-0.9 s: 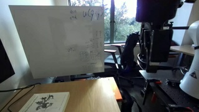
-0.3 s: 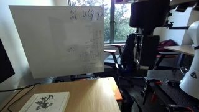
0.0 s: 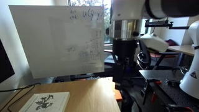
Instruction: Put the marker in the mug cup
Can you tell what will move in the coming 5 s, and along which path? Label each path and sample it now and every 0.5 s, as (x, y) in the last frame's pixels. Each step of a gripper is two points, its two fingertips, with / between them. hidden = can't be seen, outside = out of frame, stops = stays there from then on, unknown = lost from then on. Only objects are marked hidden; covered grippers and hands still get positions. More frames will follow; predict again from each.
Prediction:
gray marker with orange cap: hidden hidden hidden hidden hidden hidden (98, 109) (94, 108) (89, 107) (84, 106) (79, 108)
gripper: (122, 76)/(118, 89) (112, 94)/(102, 106) (111, 107)/outside outside outside outside (92, 107)/(91, 109) (85, 103)/(85, 105) (77, 101)/(79, 103) (75, 102)/(76, 103) (65, 93)/(67, 94)

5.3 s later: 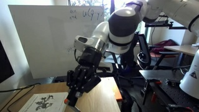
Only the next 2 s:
gripper: (68, 104)/(71, 105) outside outside outside outside

